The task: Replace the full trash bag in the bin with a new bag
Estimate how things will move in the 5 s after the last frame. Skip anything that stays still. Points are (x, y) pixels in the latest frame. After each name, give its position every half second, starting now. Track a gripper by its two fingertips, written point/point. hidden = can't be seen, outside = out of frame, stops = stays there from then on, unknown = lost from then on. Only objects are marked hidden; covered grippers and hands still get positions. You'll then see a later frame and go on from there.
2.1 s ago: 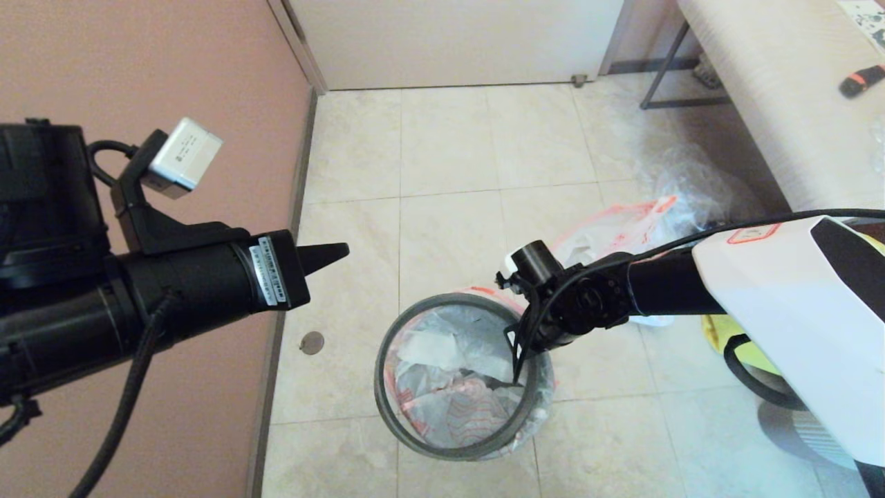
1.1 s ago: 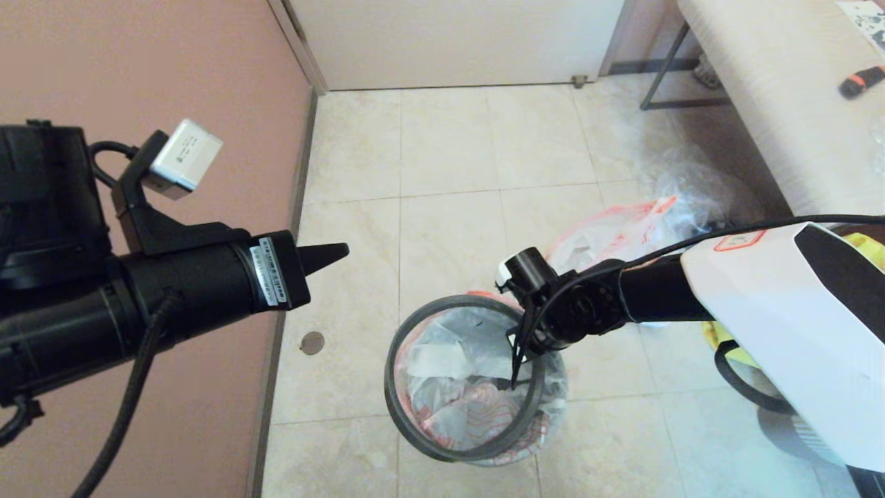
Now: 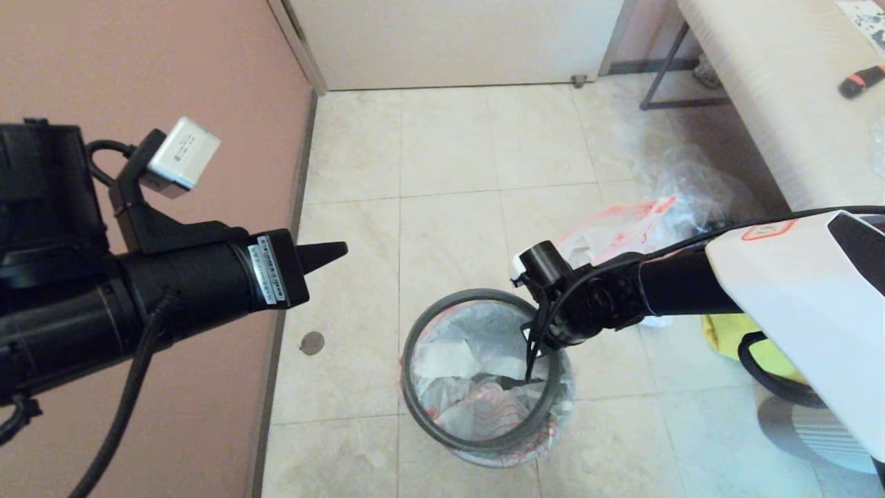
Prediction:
gray bin retaining ring: (481, 369) (479, 369) (476, 373) (475, 380) (484, 385) (479, 391) (482, 396) (490, 400) stops
round trash bin: (485, 380) (483, 384) (487, 383) (482, 390) (486, 394) (491, 395) stops
white bin liner with red drawstring: (487, 383) (483, 387) (488, 386) (482, 392) (486, 396) (492, 398) stops
robot's right gripper: (554, 331)/(555, 331) (551, 329)/(552, 329) (550, 334)/(551, 334) (547, 338)/(548, 337) (561, 345)/(562, 344) (552, 347)/(553, 346) (552, 349)/(553, 348) (563, 351)/(564, 351) (567, 347)/(568, 346) (565, 349)/(566, 349) (562, 352)/(563, 351)

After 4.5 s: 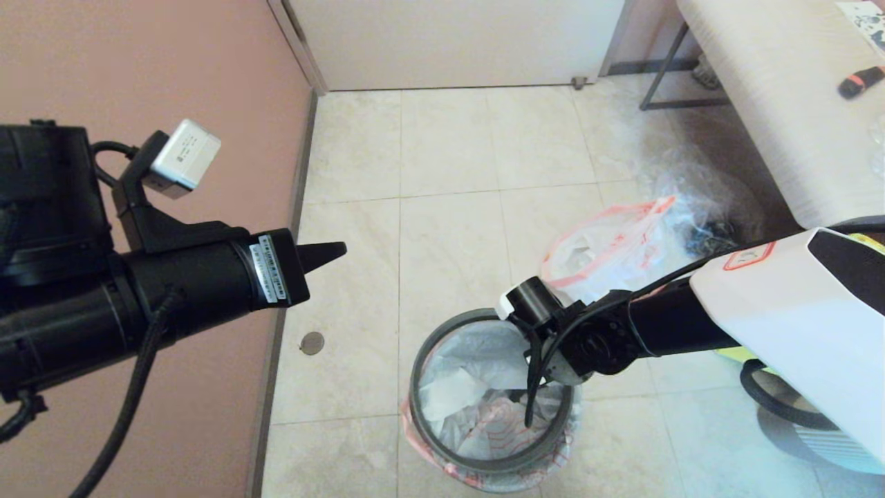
gray bin retaining ring: (491, 391) (491, 393) (491, 395) (488, 399) (484, 404) stops
robot's left gripper: (341, 248)/(342, 248) (340, 248)/(342, 247) (340, 247)/(341, 247) (340, 248)/(342, 248) (342, 249)/(344, 249) (345, 252)/(346, 252) (345, 252)/(346, 252) (344, 251)/(346, 251) (355, 265)/(356, 265) (359, 272)/(360, 272) (352, 265)/(354, 265)
robot's right gripper: (565, 349)/(566, 349) (562, 352)/(563, 351) (565, 352)/(566, 351) (567, 357)/(568, 357) (563, 366)/(564, 365) (561, 368)/(562, 368) (558, 369)/(559, 368) (544, 375)/(569, 363) (545, 376)/(595, 355) (547, 375)/(549, 375) (555, 395)/(556, 394)

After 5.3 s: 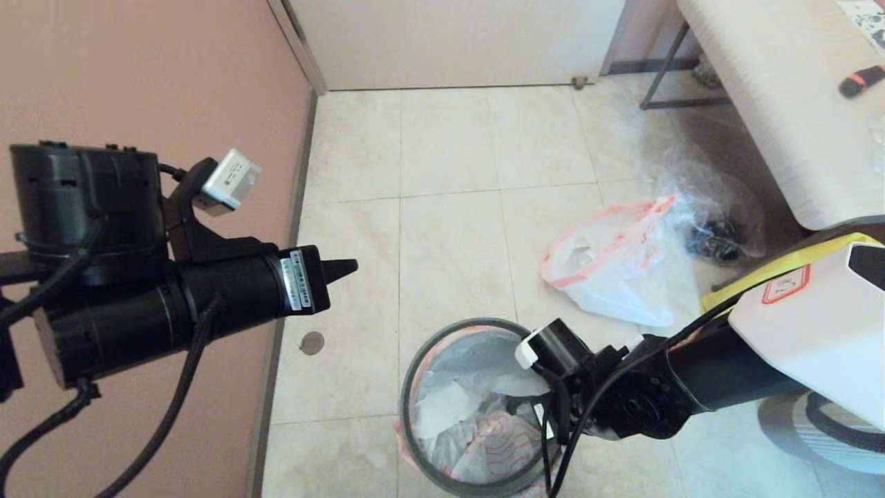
robot's left gripper: (352, 265)/(354, 264) (353, 265)/(354, 265) (353, 264)/(354, 264) (354, 264)/(355, 264) (354, 264)/(355, 264) (354, 263)/(355, 263) (357, 267)/(358, 267) (373, 288)/(374, 288) (392, 359)/(393, 359) (410, 381)/(410, 381) (426, 392)/(426, 392)
robot's right gripper: (562, 400)/(563, 399) (559, 395)/(560, 395) (552, 400)/(553, 400) (542, 402)/(543, 401) (554, 408)/(555, 407) (559, 415)/(560, 415) (560, 425)/(561, 424) (558, 404)/(559, 404) (550, 398)/(552, 398) (566, 405)/(567, 405) (563, 404)/(563, 404)

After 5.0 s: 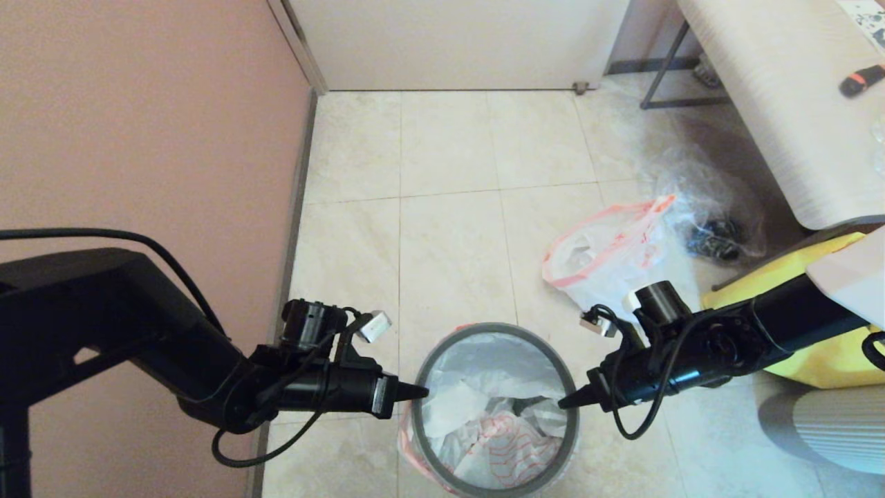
robot's left gripper: (426, 392)/(426, 392) (432, 407)/(433, 408) (432, 409)/(433, 409) (433, 400)/(433, 401) (408, 378)/(409, 378) (239, 343)/(240, 344) outside outside outside outside outside
robot's right gripper: (563, 404)/(563, 404) (567, 404)/(567, 404) (570, 405)/(571, 405) (582, 407)/(582, 407) (645, 403)/(646, 402) (807, 413)/(808, 412) outside outside outside outside outside

